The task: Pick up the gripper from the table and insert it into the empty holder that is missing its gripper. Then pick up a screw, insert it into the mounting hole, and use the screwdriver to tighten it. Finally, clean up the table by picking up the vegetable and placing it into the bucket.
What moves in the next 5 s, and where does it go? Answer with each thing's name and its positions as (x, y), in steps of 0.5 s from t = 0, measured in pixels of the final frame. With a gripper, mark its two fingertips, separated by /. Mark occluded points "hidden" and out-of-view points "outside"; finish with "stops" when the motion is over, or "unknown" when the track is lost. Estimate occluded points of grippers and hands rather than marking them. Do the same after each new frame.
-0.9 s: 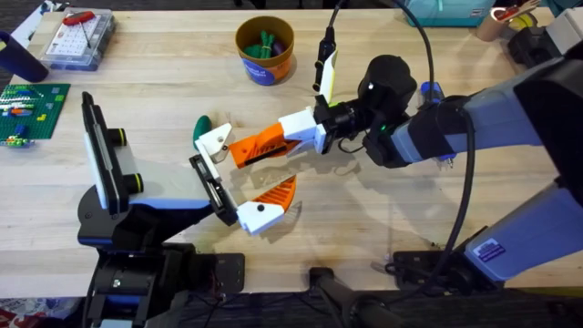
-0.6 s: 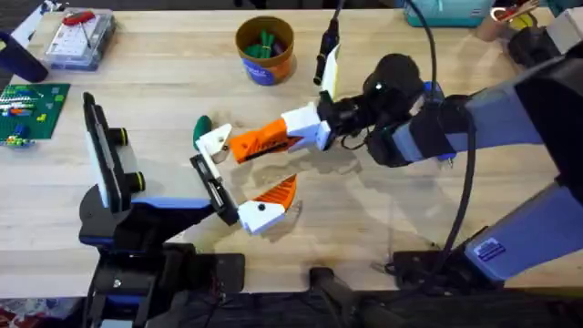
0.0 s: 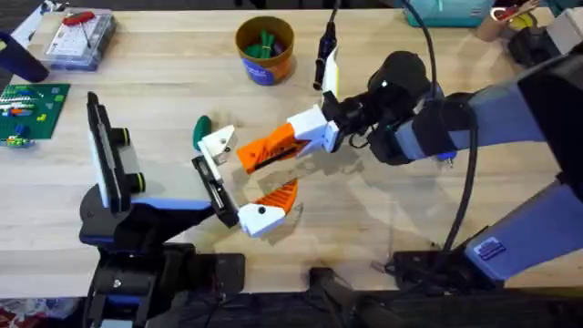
orange gripper finger with black pad: (265, 154) (262, 152) (261, 150) (260, 149) (253, 148) (249, 146) stops
right gripper: (255, 161)/(261, 166) (251, 160)/(258, 164) (249, 157)/(255, 161) (248, 154)/(254, 159) (241, 154)/(248, 159) (233, 154)/(240, 159) (228, 154)/(235, 158) (227, 153)/(234, 158) (229, 145)/(238, 155) (236, 125)/(250, 145) (251, 97)/(262, 121)

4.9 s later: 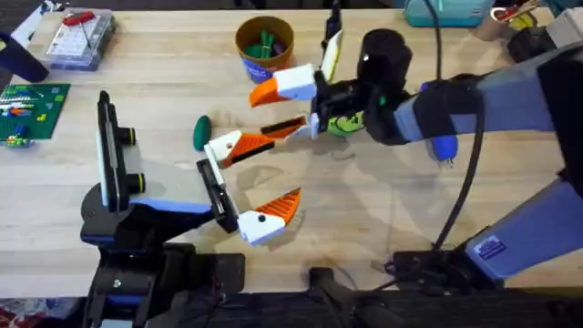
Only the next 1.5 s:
right gripper: (251, 107)/(261, 130) (248, 60)/(267, 86) (297, 61)/(333, 68) (334, 69)/(382, 60)

